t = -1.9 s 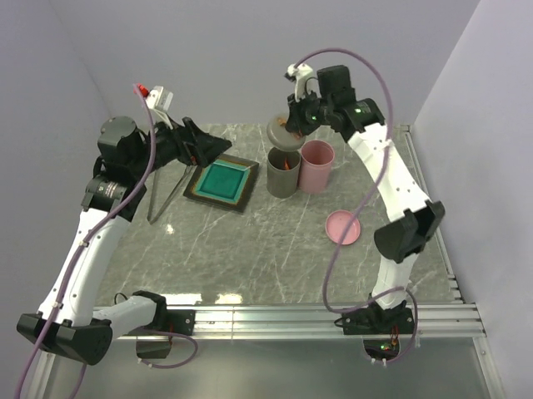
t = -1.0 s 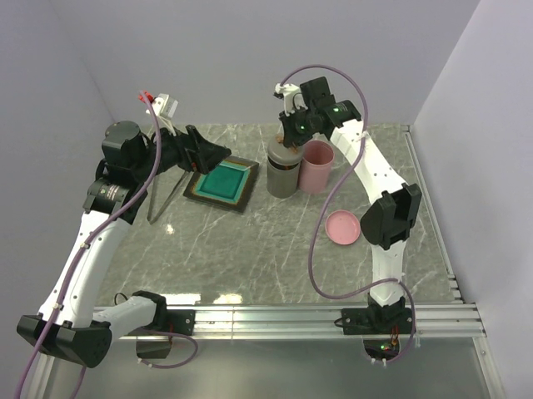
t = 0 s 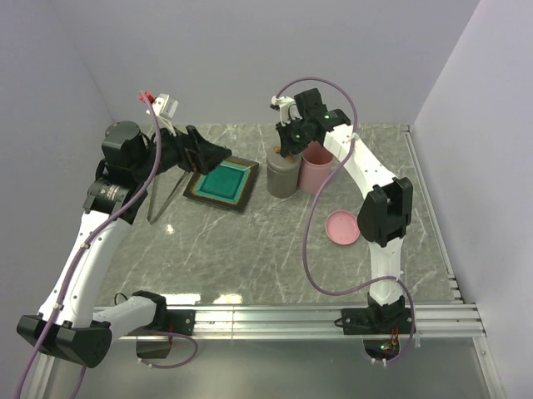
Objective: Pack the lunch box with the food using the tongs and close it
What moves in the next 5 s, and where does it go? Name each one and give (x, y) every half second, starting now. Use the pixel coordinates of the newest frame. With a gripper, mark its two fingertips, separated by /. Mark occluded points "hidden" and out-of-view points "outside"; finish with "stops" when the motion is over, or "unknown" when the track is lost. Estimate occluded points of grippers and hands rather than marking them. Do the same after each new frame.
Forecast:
grey lid with brown handle: (284, 159) (278, 166) (272, 173) (264, 188) stops
grey cylindrical container: (283, 173) (277, 180) (271, 187) (265, 202) stops
robot's left gripper: (209, 143)/(230, 150) (210, 144)/(231, 151) (210, 144)/(231, 150) (211, 144)/(231, 151) (214, 145)/(233, 153) (222, 152)/(237, 171) (254, 170)/(264, 194) (282, 183)/(287, 210) (324, 231)/(317, 250) (337, 227)/(333, 239) (337, 236)/(332, 248)
robot's right gripper: (282, 154)/(282, 154) (277, 158)/(277, 158) (271, 167)/(271, 167) (263, 186)/(263, 186) (262, 190)/(266, 185) (275, 158)/(292, 146) (347, 176)/(369, 168) (355, 222)/(376, 213) (376, 219)/(399, 216) (383, 222)/(406, 220) (384, 220)/(407, 219)

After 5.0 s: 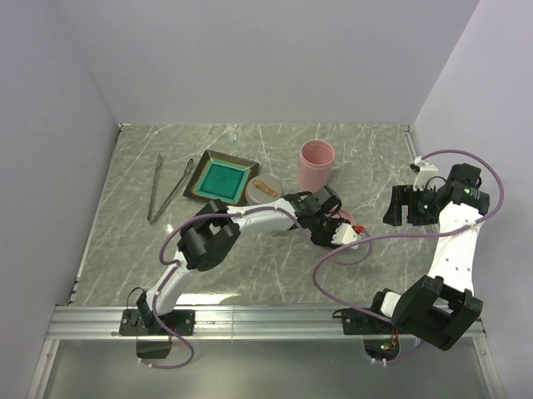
pink lid with brown handle: (340, 226) (340, 226) (336, 224) (346, 204) (320, 169) (281, 134) (265, 122) (258, 117) (257, 118) (256, 119) (283, 118)
robot's left gripper: (337, 237)/(332, 248) (334, 238)/(330, 249) (331, 240)/(331, 240) (340, 227)/(340, 227) (310, 174)/(310, 174) (274, 131)/(274, 131) (260, 107)/(260, 107) (252, 101)/(252, 101) (250, 103)/(250, 103) (251, 107)/(248, 102) (233, 122)/(233, 101)
robot's right gripper: (384, 220)/(407, 219) (383, 221)/(406, 220) (385, 219)/(408, 218) (386, 188)/(409, 187) (381, 144)/(400, 140) (339, 131)/(353, 122) (299, 118)/(306, 111) (263, 121)/(270, 116) (260, 121)/(262, 120) (262, 120)/(262, 120) (292, 118)/(292, 118)

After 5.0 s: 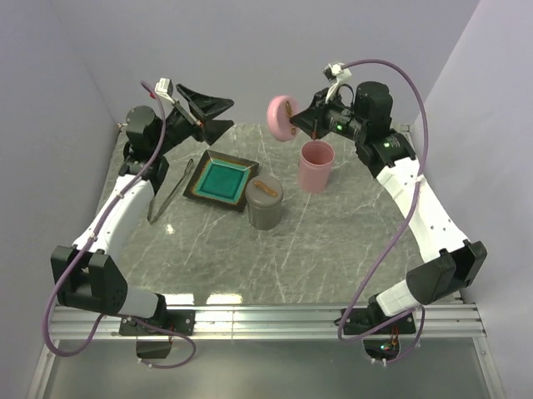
pink lid with brown handle: (283, 118) (313, 134) (321, 149) (321, 150) (317, 152) (316, 155) (314, 156) (307, 170) (301, 185) stops
pink cylindrical container: (316, 166) (316, 166) (316, 166) (316, 166) (316, 166) (316, 166) (312, 169) (306, 184) (300, 200) stops
robot's left gripper: (233, 122)/(233, 101) (217, 123)/(233, 116) (216, 127)/(233, 122) (217, 133)/(233, 127) (216, 139)/(233, 133) (215, 143)/(231, 135) (215, 144)/(230, 136) (214, 144)/(229, 136) (213, 144)/(228, 136) (212, 145)/(228, 137) (208, 148)/(226, 143)
robot's right gripper: (292, 118)/(292, 118) (319, 128)/(319, 128) (325, 148)/(325, 148) (324, 147)/(324, 147) (320, 149)/(320, 149) (318, 152)/(318, 152) (316, 154)/(316, 154) (309, 166)/(309, 166) (303, 187)/(303, 187) (301, 190)/(303, 188) (299, 193)/(308, 184)

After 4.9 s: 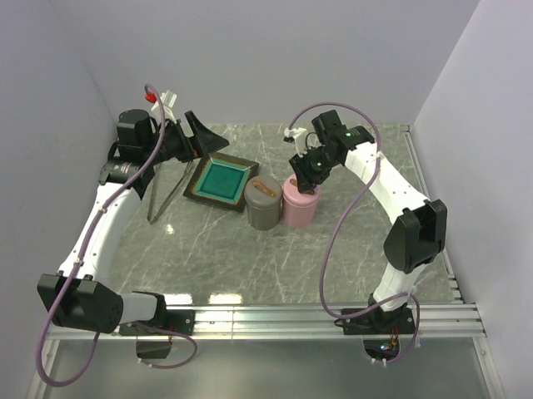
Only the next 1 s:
robot's left gripper: (210, 147)/(227, 141) (198, 150)/(221, 149) (190, 176)/(215, 179)
robot's right gripper: (299, 192)/(305, 185) (301, 180)/(317, 166) (335, 185)/(359, 177)

